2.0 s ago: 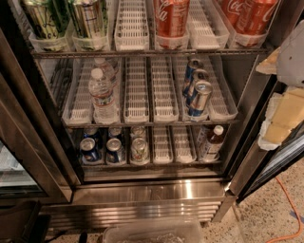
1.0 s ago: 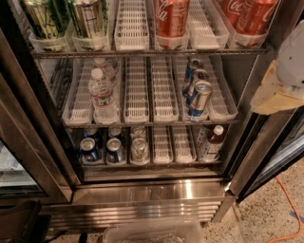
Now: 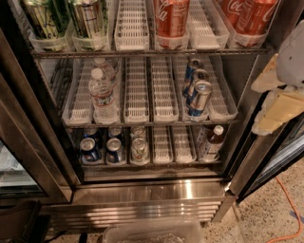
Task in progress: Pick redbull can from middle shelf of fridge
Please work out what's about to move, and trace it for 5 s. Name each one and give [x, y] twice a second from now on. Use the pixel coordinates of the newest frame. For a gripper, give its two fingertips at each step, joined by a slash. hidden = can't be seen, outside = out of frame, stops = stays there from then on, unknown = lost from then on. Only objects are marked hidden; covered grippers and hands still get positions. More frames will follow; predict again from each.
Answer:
robot gripper: [253, 131]/[252, 87] [260, 146]/[256, 70] [260, 149]/[258, 72] [246, 165]/[245, 90] [231, 182]/[232, 108] [230, 186]/[235, 111] [219, 189]/[236, 120] [203, 178]/[230, 119] [191, 167]/[228, 116] [189, 160]/[230, 114] [186, 153]/[232, 111]

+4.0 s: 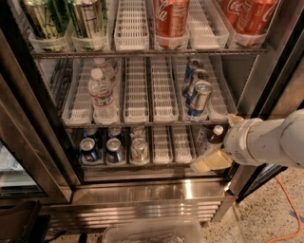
robot gripper: [191, 167]/[228, 116] [189, 160]/[230, 114] [186, 153]/[232, 111] [189, 145]/[239, 109] [200, 146]/[254, 114] [182, 140]/[237, 103] [177, 138]/[232, 99] [169, 133]/[225, 97] [166, 125]/[215, 95] [169, 122]/[217, 95] [174, 117]/[219, 94]

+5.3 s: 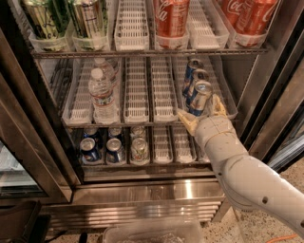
Red Bull can: [199, 99] [199, 99] [199, 99] [199, 99] [199, 99] [199, 99] [199, 95] [198, 89] [196, 88] [194, 89] [192, 94]
Red Bull can: [196, 87] [196, 87] [196, 87] [196, 87] [196, 87] [196, 87] [196, 88] [196, 89] [196, 91] [197, 92] [198, 95]
robot gripper: [178, 111]/[215, 95] [180, 106]/[215, 94] [185, 103]/[213, 94] [188, 101]/[210, 95] [188, 101]/[210, 95] [188, 101]/[210, 95] [188, 98]/[210, 91] [186, 92]/[209, 84] [185, 91]/[207, 82] [184, 93]/[205, 82] [181, 99]/[203, 87]

